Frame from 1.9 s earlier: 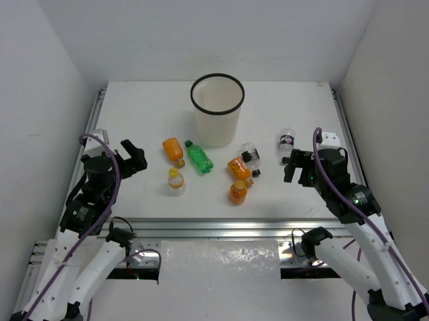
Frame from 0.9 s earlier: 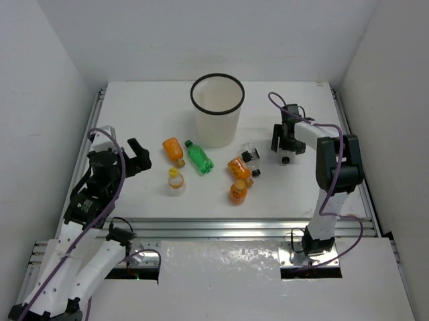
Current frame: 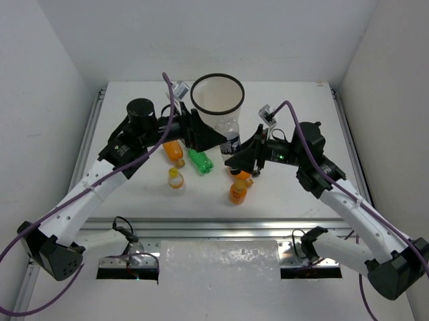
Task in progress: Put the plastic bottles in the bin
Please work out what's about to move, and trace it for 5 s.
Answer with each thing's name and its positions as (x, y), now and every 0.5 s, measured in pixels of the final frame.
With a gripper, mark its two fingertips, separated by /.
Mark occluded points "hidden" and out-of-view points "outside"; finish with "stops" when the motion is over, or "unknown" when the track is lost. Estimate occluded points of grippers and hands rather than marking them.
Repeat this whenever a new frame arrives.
clear bottle with blue label: (231, 144) (228, 118) (213, 68) hidden hidden hidden hidden hidden hidden hidden hidden
clear bottle with black label: (251, 159) (251, 159) (251, 158) (253, 158) (257, 154) (255, 136) (244, 147) (222, 92) (213, 97) hidden hidden
orange juice bottle: (240, 171) (240, 171) (240, 171) (240, 171) (240, 171) (240, 171) (240, 171) (240, 171) (240, 171) (241, 171) (250, 164)
robot's left gripper: (215, 129)/(226, 137) (233, 126)/(238, 132) (196, 38)/(211, 36) (202, 70)/(222, 68) (173, 97)/(197, 97) (216, 130)/(231, 137) (249, 140)/(253, 143) (217, 79)/(228, 79) (203, 70)/(220, 68) (190, 77)/(213, 74) (194, 125)/(214, 128)
robot's right gripper: (225, 161)/(229, 154) (221, 166)/(226, 152) (263, 143)/(289, 142) (254, 155)/(275, 152) (253, 160)/(260, 159) (249, 148)/(256, 146) (238, 165)/(241, 159) (253, 157)/(272, 155) (253, 162)/(274, 161) (237, 176)/(254, 173) (249, 169)/(260, 167)

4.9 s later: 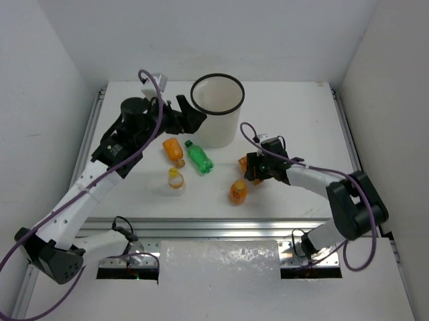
orange juice bottle: (250, 169) (251, 145) (251, 136) (224, 89) (218, 96) (221, 110) stops
orange juice bottle: (238, 192) (238, 192) (238, 192) (238, 192) (238, 192) (234, 188) (229, 140) (224, 89) (212, 111) stops
clear bottle with yellow cap: (176, 181) (176, 181) (176, 181) (176, 181) (176, 181) (176, 181) (176, 181) (176, 181) (176, 181) (181, 182) (199, 182)
robot's left gripper: (185, 114)/(206, 115) (237, 139)/(252, 149) (252, 138)/(261, 144) (214, 70)/(229, 69) (203, 84)/(226, 82) (160, 120)/(185, 119) (143, 159)/(167, 152) (150, 162)/(173, 157) (166, 172)/(188, 169) (176, 177)/(182, 176) (193, 181)/(199, 182)
robot's right gripper: (246, 175)/(257, 174) (244, 158)/(253, 152) (243, 164)/(255, 151) (252, 159)/(273, 154) (233, 184)/(251, 174) (234, 187)/(241, 183) (233, 122)/(242, 117) (219, 88)/(239, 80) (229, 102)/(253, 91) (233, 144)/(253, 133) (222, 178)/(230, 161)

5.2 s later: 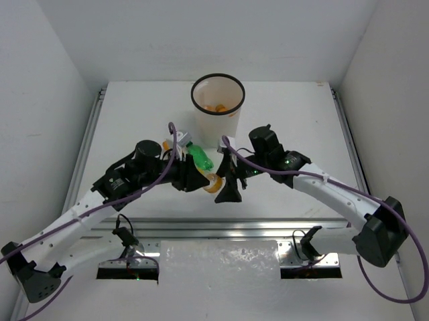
clear bottle with yellow cap: (210, 181) (214, 146) (220, 70) (222, 103) (226, 104) stops
orange juice bottle: (174, 152) (174, 152) (174, 152) (173, 152) (172, 153) (188, 160) (203, 168) (210, 148) (220, 98) (211, 97) (209, 104)
robot's left gripper: (205, 179)/(209, 182) (160, 138)/(185, 131) (140, 138)/(163, 126) (158, 143)/(179, 134) (169, 155)/(178, 152) (186, 158)/(196, 159) (208, 166)/(211, 175) (194, 146)/(208, 154) (158, 157)/(179, 145) (176, 161)/(196, 149) (188, 160)/(206, 150)
robot's right gripper: (215, 199)/(214, 179) (212, 158)/(219, 148) (211, 74)/(234, 67) (224, 91)/(249, 82) (223, 134)/(244, 124) (209, 146)/(224, 137) (202, 161)/(207, 152) (205, 148)/(211, 143) (224, 68)/(236, 66) (213, 76)/(235, 72) (245, 99)/(269, 92)

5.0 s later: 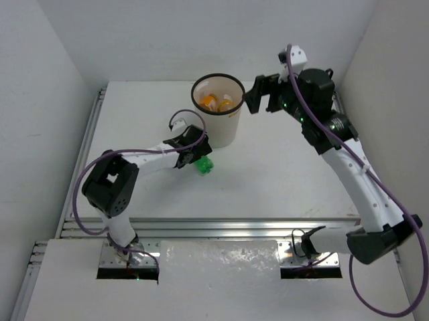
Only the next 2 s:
green soda bottle: (200, 158) (202, 154) (218, 73) (218, 98) (217, 98)
robot's left gripper: (187, 160)/(206, 150) (195, 157)/(204, 155) (211, 70)/(222, 69) (204, 83)/(229, 84) (121, 139)/(147, 128)
robot's right gripper: (245, 94)/(270, 87) (257, 127)/(281, 120) (260, 135)/(285, 128) (268, 135)/(294, 129) (280, 162)/(305, 157)

